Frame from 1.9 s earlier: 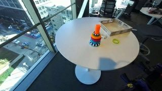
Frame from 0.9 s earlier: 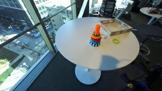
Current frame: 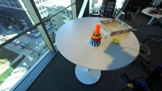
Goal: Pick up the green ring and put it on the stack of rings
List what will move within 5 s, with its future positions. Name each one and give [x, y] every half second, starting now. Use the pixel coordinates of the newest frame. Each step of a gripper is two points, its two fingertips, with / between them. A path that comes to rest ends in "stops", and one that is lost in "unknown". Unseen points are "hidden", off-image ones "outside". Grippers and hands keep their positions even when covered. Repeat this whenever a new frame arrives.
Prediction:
gripper: [135, 17]/[124, 19] [134, 20]/[122, 21] [134, 20]/[122, 22] [132, 24]/[121, 26] [127, 28]/[117, 30] [124, 33]/[115, 34] [124, 34]/[114, 35] [123, 36]/[113, 37] [122, 38]/[112, 38] [121, 39]/[112, 40] [121, 40]/[112, 40]

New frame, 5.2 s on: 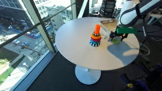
green ring: [116, 41] [116, 41] [115, 41] [116, 37] [117, 30] [113, 25] [108, 23] [104, 22] [100, 23] [97, 24] [98, 25]
gripper: [121, 41]/[112, 41] [121, 42]/[112, 41] [119, 42]/[112, 41] [119, 38]/[112, 38] [120, 31]/[113, 31] [117, 26]/[109, 25] [111, 22]/[104, 22] [107, 23]/[99, 23] [103, 25]/[95, 25] [101, 25]/[93, 25] [101, 26]/[94, 26]

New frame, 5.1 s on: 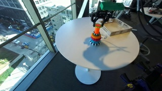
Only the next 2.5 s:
green ring: [98, 26] [97, 32] stops
gripper: [102, 26]/[94, 27] [103, 25]/[93, 26] [106, 25]/[96, 26] [113, 22]/[102, 24] [123, 20]/[112, 23] [135, 16]/[123, 19]

